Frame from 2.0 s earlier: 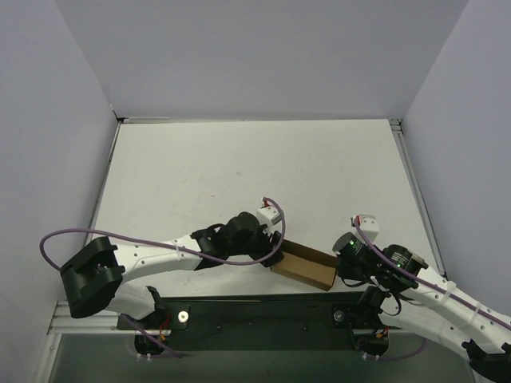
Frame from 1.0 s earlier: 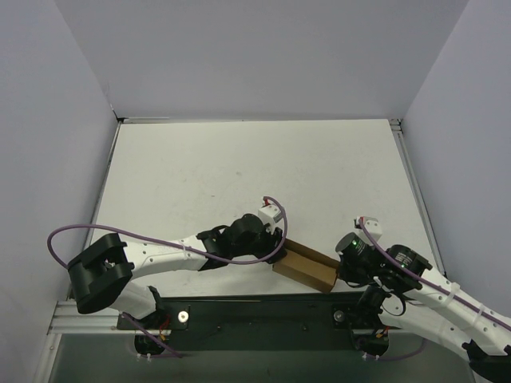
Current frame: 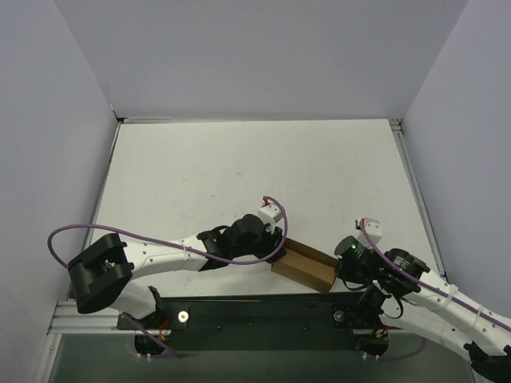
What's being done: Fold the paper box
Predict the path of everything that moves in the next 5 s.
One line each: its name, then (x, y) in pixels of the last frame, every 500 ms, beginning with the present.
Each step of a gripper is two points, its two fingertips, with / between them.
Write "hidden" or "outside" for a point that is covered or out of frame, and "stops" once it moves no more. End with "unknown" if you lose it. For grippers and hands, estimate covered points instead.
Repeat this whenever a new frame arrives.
brown cardboard box: (304, 265) (302, 266) (299, 270) (298, 271) (298, 271) (298, 270) (297, 259) (292, 250) stops
robot's left gripper: (278, 247)/(286, 252) (275, 246)/(286, 253) (268, 234)/(283, 248) (264, 247)/(275, 258) (268, 255)/(268, 255) (271, 252)/(272, 253) (271, 245)/(272, 245) (266, 231)/(266, 231) (268, 236)/(268, 236) stops
robot's right gripper: (336, 269)/(336, 269) (334, 270)/(334, 270) (331, 270)/(331, 270) (330, 270)/(330, 270) (330, 270)/(330, 270) (333, 269)/(333, 269) (332, 265)/(332, 265) (323, 255)/(323, 255) stops

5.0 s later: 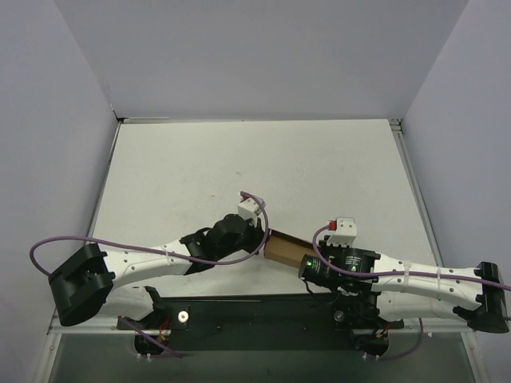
robot's left gripper: (267, 238)/(268, 238) (264, 239)/(264, 240) (262, 241)/(262, 241) (264, 241)/(264, 241) (265, 242)/(266, 242) (266, 243)/(266, 243) (261, 244)/(265, 247) (254, 240)/(270, 250) (261, 217)/(280, 224) (267, 223)/(279, 227) (265, 232)/(274, 235)
robot's right gripper: (326, 255)/(326, 255) (324, 255)/(324, 255) (322, 254)/(322, 254) (316, 253)/(326, 254) (310, 251)/(325, 251) (314, 256)/(316, 256) (312, 261)/(313, 261) stops

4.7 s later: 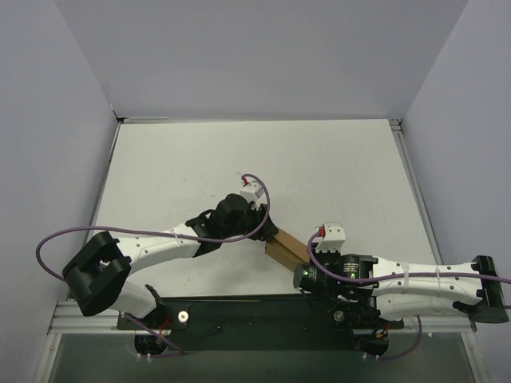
brown cardboard box: (293, 255) (293, 256) (294, 257) (293, 258) (290, 260) (286, 262) (280, 263) (276, 263) (283, 256) (298, 216) (299, 208)
robot's left gripper: (268, 227)/(277, 230) (265, 234)/(273, 236) (267, 235)/(273, 237) (267, 235)/(273, 237) (267, 235)/(272, 237) (258, 243)/(263, 245) (242, 255)/(251, 259) (225, 232)/(246, 238) (201, 219)/(224, 222) (193, 209)/(217, 212) (185, 196)/(209, 199)
robot's right gripper: (312, 263)/(313, 263) (310, 265)/(319, 264) (323, 262)/(335, 264) (320, 266)/(331, 268) (318, 270)/(321, 270) (312, 275)/(313, 275) (298, 282)/(305, 281) (273, 281)/(293, 266) (271, 261)/(286, 250) (283, 216)/(299, 210) (296, 192)/(320, 190)

